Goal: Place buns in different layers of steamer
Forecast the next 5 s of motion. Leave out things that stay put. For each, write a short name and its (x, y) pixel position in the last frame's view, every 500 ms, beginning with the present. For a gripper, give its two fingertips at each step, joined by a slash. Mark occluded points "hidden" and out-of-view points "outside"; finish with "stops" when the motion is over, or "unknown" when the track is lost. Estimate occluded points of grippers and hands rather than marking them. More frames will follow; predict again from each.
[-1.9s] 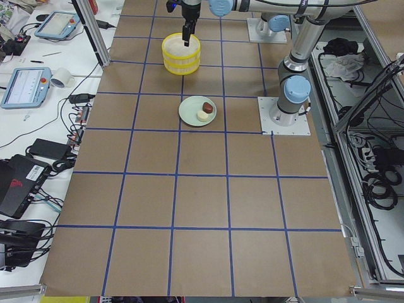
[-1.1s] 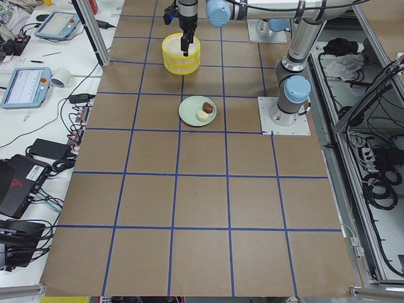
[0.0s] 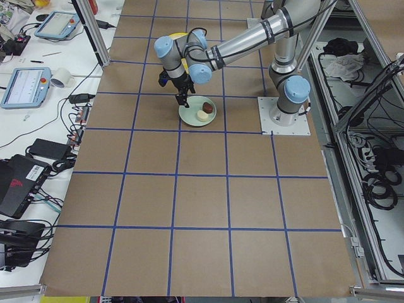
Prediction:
white bun: (203, 116) (203, 116) (203, 116) (203, 116) (203, 116) (203, 116) (203, 116) (203, 116) (203, 116) (199, 113) (194, 98)
robot's left gripper: (188, 107)/(194, 94) (190, 114)/(197, 101) (192, 119)/(199, 106) (194, 120)/(202, 107) (195, 121)/(202, 109) (196, 121)/(202, 110) (197, 121)/(202, 110) (199, 120)/(204, 110) (200, 119)/(204, 112) (197, 115)/(198, 113) (187, 106)/(188, 104)
robot's right gripper: outside outside outside outside outside outside (184, 15)/(187, 7) (182, 31)/(185, 22) (183, 40)/(186, 31) (183, 40)/(185, 36) (184, 39)/(184, 37)

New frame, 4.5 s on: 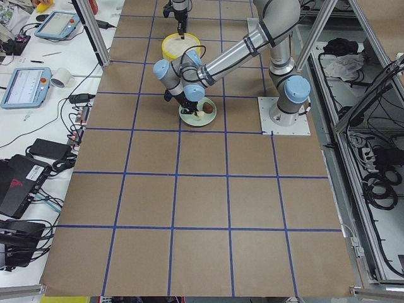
white bun: (199, 114) (194, 99) (190, 83) (186, 69) (183, 62) (178, 54) (175, 48) (175, 50) (173, 50) (171, 50) hidden
yellow steamer layer: (181, 49) (180, 47) (179, 44) (179, 38) (181, 18) (186, 6) (191, 1) (191, 1) (191, 1) (191, 2) (187, 9)
robot's left gripper: (197, 115)/(198, 113) (187, 106)/(188, 105) (184, 87)/(185, 86) (184, 69)/(185, 68) (183, 63)/(184, 62) (178, 50)/(178, 49) (177, 43)/(177, 42) (179, 49)/(179, 47) (177, 52)/(179, 43) (174, 53)/(177, 41) (173, 64)/(178, 52)
robot's right gripper: (183, 40)/(185, 35) (183, 39)/(184, 37) (183, 37)/(183, 36) (183, 29)/(183, 28) (186, 10)/(186, 9) outside outside outside outside outside outside

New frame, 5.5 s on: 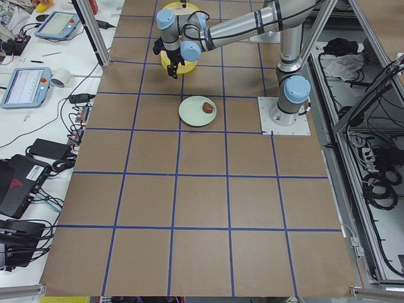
brown bun: (208, 107) (208, 107) (208, 107) (208, 107) (208, 107) (208, 107) (207, 107) (197, 99) (188, 85) (180, 65) (179, 56)
yellow steamer layer: (181, 18) (178, 33) (177, 43) (178, 45) stops
robot's left gripper: (176, 78)/(183, 66) (186, 98)/(195, 86) (195, 107)/(204, 95) (201, 111)/(209, 99) (204, 114)/(212, 101) (206, 112)/(211, 103) (207, 107)/(208, 105) (197, 102)/(198, 100) (184, 86)/(185, 85) (180, 66)/(180, 64) (179, 51)/(180, 50)
robot's right gripper: (185, 8)/(186, 7) (181, 27)/(181, 26) (181, 33)/(182, 32) (182, 35)/(182, 34) stops

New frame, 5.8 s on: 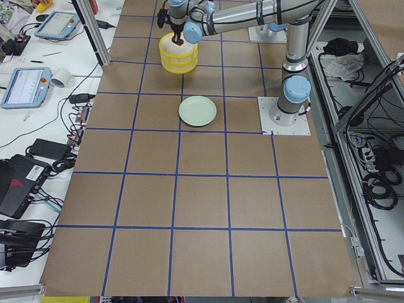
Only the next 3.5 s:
brown bun: (177, 41) (174, 39) (168, 41) (165, 46) stops
robot's left gripper: (178, 42)/(179, 41) (176, 41)/(176, 39) (175, 45)/(175, 33) (174, 44)/(175, 29) (178, 45)/(181, 32) (190, 44)/(193, 32) (196, 46)/(200, 35) (196, 46)/(201, 36)
robot's right gripper: (185, 6)/outside outside outside outside (193, 2)/outside (191, 5)/outside (191, 6)/outside (190, 2)/outside

